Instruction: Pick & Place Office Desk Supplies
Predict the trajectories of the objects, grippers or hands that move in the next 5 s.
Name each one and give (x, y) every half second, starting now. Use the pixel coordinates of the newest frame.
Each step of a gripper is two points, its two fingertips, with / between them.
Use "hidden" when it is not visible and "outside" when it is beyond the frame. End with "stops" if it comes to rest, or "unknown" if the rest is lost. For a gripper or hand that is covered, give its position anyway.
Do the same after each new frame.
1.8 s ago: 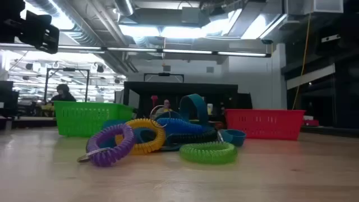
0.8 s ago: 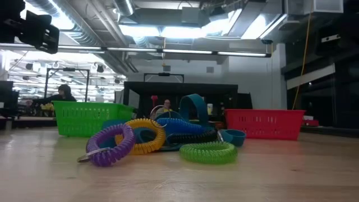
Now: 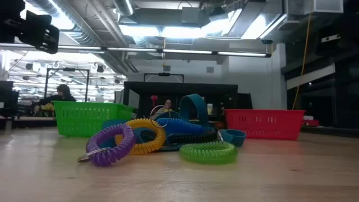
robot's left gripper: (44, 29)/(17, 18) (44, 29)/(17, 18) (44, 29)/(17, 18) (47, 11)/(23, 5) outside (74, 30)/(64, 22) (78, 42)/(70, 35) (74, 39)/(64, 30) (90, 54)/(83, 46) (100, 58)/(93, 52) (102, 61)/(95, 55)
robot's right gripper: (336, 22)/(334, 23) (335, 22)/(334, 22) (337, 21)/(335, 21) outside outside outside/(324, 0) (300, 21)/(300, 22) (301, 7)/(299, 8) (264, 38)/(263, 42) (226, 41)/(223, 50) (205, 85)/(201, 91)

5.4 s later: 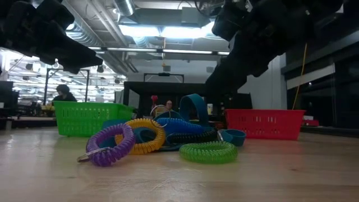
teal rubber band: (192, 114) (194, 114) (200, 108) (225, 82) (242, 75) (248, 80) (254, 76) (260, 84) (256, 96) (251, 101) (241, 111)
robot's right gripper: (205, 87)/(201, 95) (192, 103)/(190, 109) (185, 86)/(184, 86) (194, 29)/(194, 29) (227, 50)/(227, 50) (235, 53)/(235, 53) (242, 52)/(242, 52) (242, 59)/(242, 59) (241, 74)/(241, 74) (239, 76)/(240, 75) (243, 81)/(248, 81)

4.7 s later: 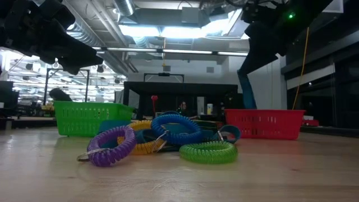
teal rubber band: (247, 101) (237, 117) (234, 120) (234, 120) (234, 120) (234, 120) (241, 102) (257, 99) (266, 104) (264, 121) (264, 130)
robot's right gripper: (238, 76)/(242, 75) (254, 88)/(260, 87) (245, 84)/(252, 83) (241, 106)/(247, 105) (240, 120)/(247, 117) (244, 124)/(244, 123) (249, 95)/(249, 95) (275, 93)/(275, 93) (261, 95)/(261, 95) (257, 102)/(263, 101) (239, 92)/(246, 91)

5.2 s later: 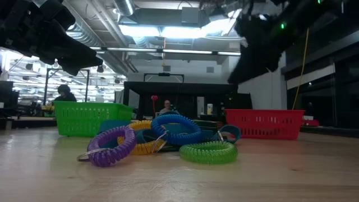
teal rubber band: (171, 126) (171, 126) (171, 126) (171, 126) (171, 122) (182, 81) (215, 69) (248, 77) (259, 85) (274, 104) (270, 113)
teal rubber band: (142, 133) (142, 133) (142, 133) (142, 133) (147, 132) (175, 112) (171, 129) (169, 136) stops
robot's left gripper: (102, 61)/(95, 54) (103, 62)/(97, 55) (103, 62)/(97, 57) (103, 62)/(97, 57) (103, 62)/(97, 57) (103, 62)/(97, 56) (102, 62)/(97, 56) (102, 62)/(97, 56) (103, 62)/(97, 55) (103, 61)/(97, 55) (104, 52)/(98, 44)
robot's right gripper: (225, 80)/(229, 83) (195, 79)/(197, 86) (167, 110)/(172, 112) (169, 117)/(173, 118) (168, 107)/(168, 107) (189, 49)/(189, 49) (222, 31)/(222, 31) (248, 51)/(248, 51) (258, 61)/(258, 61) (264, 85)/(264, 85) (255, 89)/(259, 86)

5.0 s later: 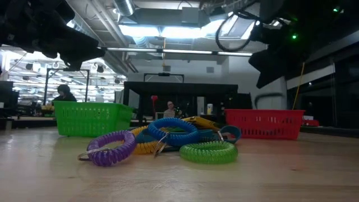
teal rubber band: (270, 113) (271, 118) (271, 118) (271, 118) (257, 108) (250, 112) (257, 124) (261, 127) stops
robot's left gripper: (104, 52)/(98, 44) (104, 52)/(97, 43) (103, 53)/(97, 45) (103, 54)/(97, 46) (104, 54)/(97, 46) (104, 54)/(97, 46) (103, 54)/(97, 46) (103, 54)/(97, 46) (103, 56)/(96, 48) (102, 58)/(96, 50) (112, 72)/(106, 68)
robot's right gripper: (255, 89)/(259, 86) (240, 86)/(245, 84) (256, 89)/(263, 85) (272, 110)/(278, 105) (257, 95)/(258, 95) (243, 102)/(243, 102) (259, 123)/(260, 123) (256, 123)/(260, 122) (257, 124)/(265, 121) (250, 95)/(258, 93) (247, 90)/(255, 88)

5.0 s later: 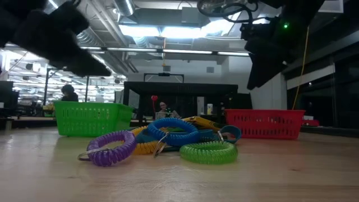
teal rubber band: (169, 136) (169, 136) (169, 136) (169, 136) (172, 127) (181, 99) (204, 57) (230, 28) (242, 38) (247, 65) (254, 84)
flat yellow box: (198, 126) (198, 126) (198, 126) (198, 126) (197, 126) (196, 126) (204, 117) (199, 124) (192, 132) stops
robot's left gripper: (112, 72)/(106, 68) (147, 102)/(136, 102) (140, 145)/(129, 150) (140, 144)/(134, 147) (150, 133)/(150, 133) (182, 84)/(182, 84) (215, 31)/(215, 31) outside outside (259, 41)/(259, 41) (262, 67)/(262, 67)
robot's right gripper: (247, 90)/(255, 88) (248, 90)/(256, 88) (249, 90)/(256, 89) (250, 91)/(257, 90) (230, 80)/(235, 80) (226, 0)/(226, 1) outside outside outside outside outside

